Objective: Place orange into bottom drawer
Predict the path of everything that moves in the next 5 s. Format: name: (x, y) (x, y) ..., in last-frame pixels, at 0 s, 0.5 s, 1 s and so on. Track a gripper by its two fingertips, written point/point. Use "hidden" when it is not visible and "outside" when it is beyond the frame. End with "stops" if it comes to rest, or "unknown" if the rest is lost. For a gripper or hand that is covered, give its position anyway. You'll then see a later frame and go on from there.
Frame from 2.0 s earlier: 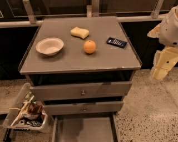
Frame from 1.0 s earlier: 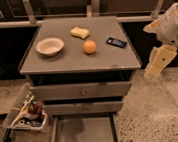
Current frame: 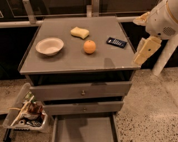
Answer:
robot gripper: (134, 64)/(133, 21) (123, 61)/(125, 23) (111, 58)/(116, 24) (102, 56)/(108, 26) (97, 57)/(104, 29) (92, 57)/(99, 31) (89, 58)/(97, 33) (88, 57)/(95, 37) (88, 53)/(92, 42) stops

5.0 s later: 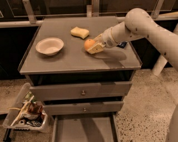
orange: (90, 46) (93, 45) (98, 49) (105, 55) (111, 61) (116, 77) (118, 90) (115, 99) (111, 110) (107, 114) (107, 114)
robot gripper: (89, 52)/(92, 41) (92, 52)/(95, 40) (97, 56)/(100, 43) (104, 63)/(107, 48) (110, 70)/(113, 52) (115, 88)/(118, 68) (117, 101)/(119, 80) (113, 109)/(117, 90) (108, 119)/(113, 102) (104, 122)/(110, 107) (104, 122)/(109, 108)

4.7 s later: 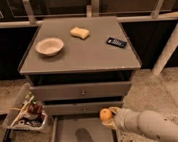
orange: (106, 115) (107, 114) (108, 111) (107, 109) (104, 108) (102, 111) (100, 114) (98, 118) (97, 124) (95, 125) (93, 125)
robot gripper: (103, 123)/(108, 109) (104, 121)/(110, 108) (105, 118)/(111, 106) (105, 116)/(110, 104) (104, 115)/(106, 103) (101, 118)/(103, 106) (99, 120)/(101, 109) (97, 124)/(100, 113) (96, 130)/(99, 119) (94, 130)/(97, 120) (92, 130)/(96, 120)

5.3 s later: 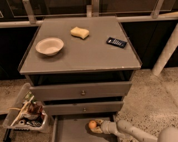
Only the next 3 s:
orange: (93, 125) (92, 126) (91, 127) (90, 128) stops
robot gripper: (91, 130)/(95, 120) (90, 131)/(94, 121) (89, 132)/(93, 123) (89, 133)/(92, 123) (89, 133)/(92, 123) (89, 137)/(94, 121) (89, 141)/(96, 118)

